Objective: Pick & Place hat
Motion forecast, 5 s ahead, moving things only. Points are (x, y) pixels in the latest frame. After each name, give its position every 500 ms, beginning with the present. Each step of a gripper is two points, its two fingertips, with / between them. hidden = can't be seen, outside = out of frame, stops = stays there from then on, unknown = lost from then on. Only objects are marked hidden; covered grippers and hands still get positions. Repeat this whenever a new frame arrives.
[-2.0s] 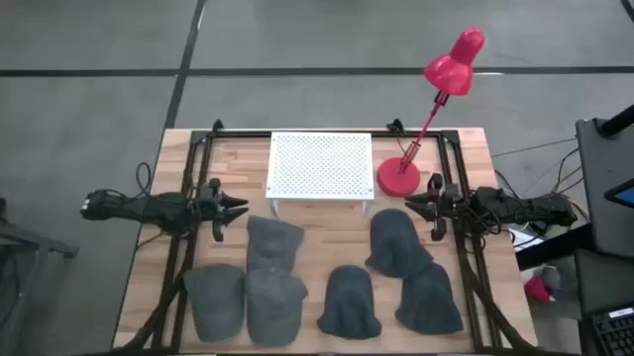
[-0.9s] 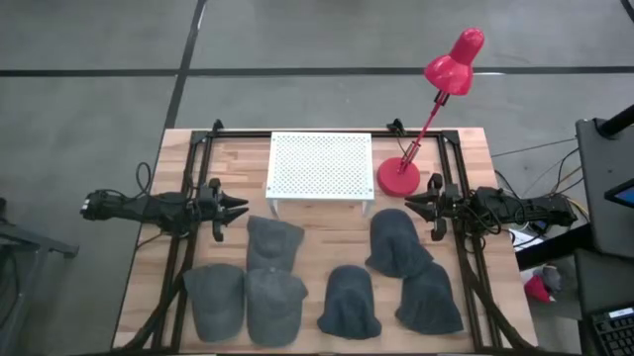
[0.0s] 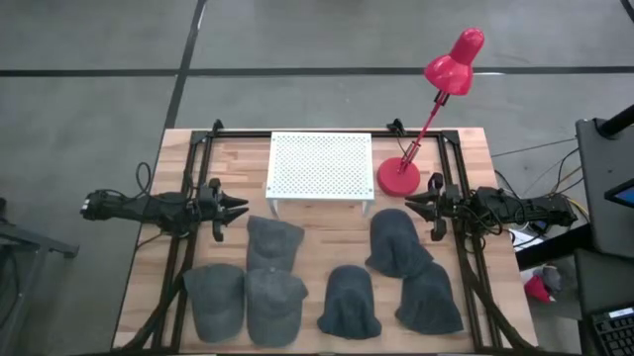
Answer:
dark blue cap: (396, 245) (396, 245) (396, 245) (396, 245) (396, 245) (396, 245) (396, 245) (396, 245) (397, 247) (397, 241) (395, 231)
robot's right gripper: (404, 203)/(404, 199) (409, 198)/(408, 195) (404, 233)/(403, 232) (417, 234)/(418, 232) (423, 240)/(425, 236) (419, 243)/(425, 234) (403, 246)/(414, 236) (396, 255)/(408, 245) (400, 258)/(410, 251) (402, 251)/(402, 251) (408, 241)/(408, 241)

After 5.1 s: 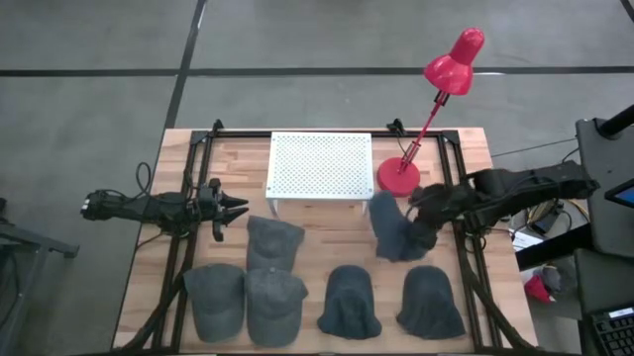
dark blue cap: (395, 229) (370, 186) (346, 153) (345, 157) (347, 161) stops
robot's right gripper: (404, 232)/(405, 232) (382, 185)/(383, 185) (355, 159)/(356, 158) (353, 163)/(354, 163) (353, 167)/(354, 166) (351, 166)/(357, 163) (348, 168)/(358, 164) (346, 173)/(358, 167) (347, 170)/(358, 163) (347, 167)/(359, 160) (351, 167)/(360, 158)

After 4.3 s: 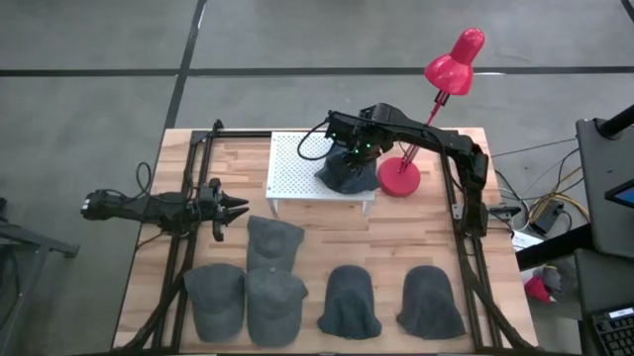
dark blue cap: (348, 165) (348, 165) (349, 165) (352, 166) (362, 169) (364, 171) (364, 170) (365, 171) (371, 162) (366, 153) (355, 152)
robot's right gripper: (347, 169)/(358, 163) (346, 161)/(357, 154) (365, 187)/(373, 176) (361, 170)/(370, 159) (356, 175)/(363, 165) (353, 180)/(359, 173) (356, 176)/(356, 176) (355, 170)/(355, 170) (372, 151)/(372, 151) (369, 137)/(369, 137) (354, 136)/(354, 136)

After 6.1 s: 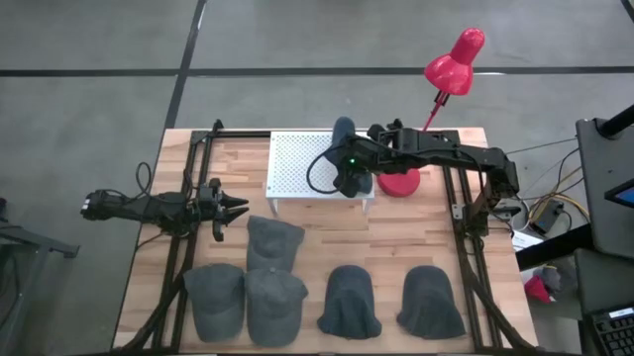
robot's right gripper: (347, 160)/(347, 159) (341, 167)/(341, 167) (335, 166)/(335, 166) (328, 167)/(328, 167) (325, 164)/(325, 164) (325, 163)/(325, 163) (325, 166)/(325, 166) (323, 168)/(325, 167) (315, 159)/(319, 154) (356, 197)/(357, 192) (390, 250)/(393, 245)

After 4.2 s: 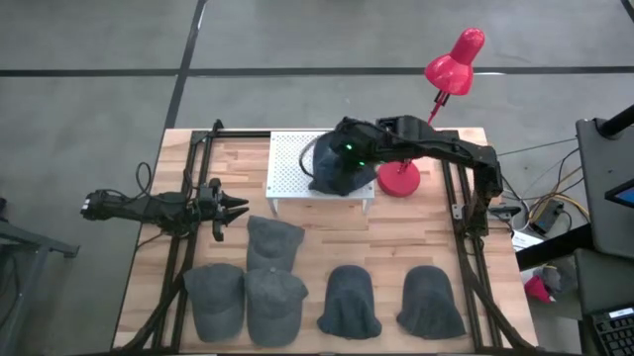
robot's right gripper: (334, 166)/(338, 161) (362, 215)/(363, 210) (407, 263)/(411, 258) (424, 305)/(434, 297) (423, 333)/(439, 323) (424, 336)/(442, 327) (425, 334)/(443, 325) (419, 335)/(436, 328) (422, 333)/(433, 328) (425, 334)/(425, 334) (432, 327)/(432, 327)

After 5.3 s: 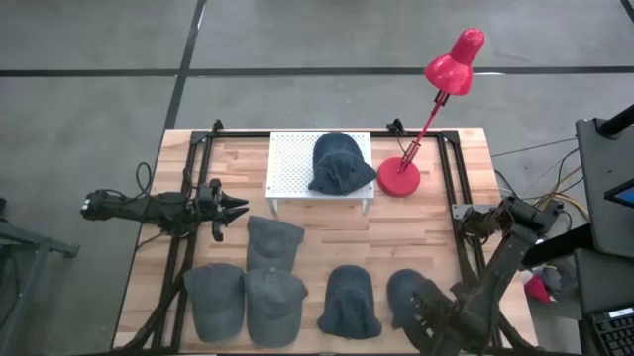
dark blue cap: (416, 305) (384, 279) (353, 234) (345, 210) (341, 188) (337, 168) stops
robot's right gripper: (429, 313)/(429, 313) (397, 286)/(397, 286) (366, 238)/(366, 238) (357, 191)/(357, 190) (351, 156)/(351, 156) (340, 159)/(340, 159) (345, 156)/(345, 156) (345, 158)/(346, 158) (346, 168)/(347, 168) (345, 171)/(349, 169) (341, 176)/(349, 171)

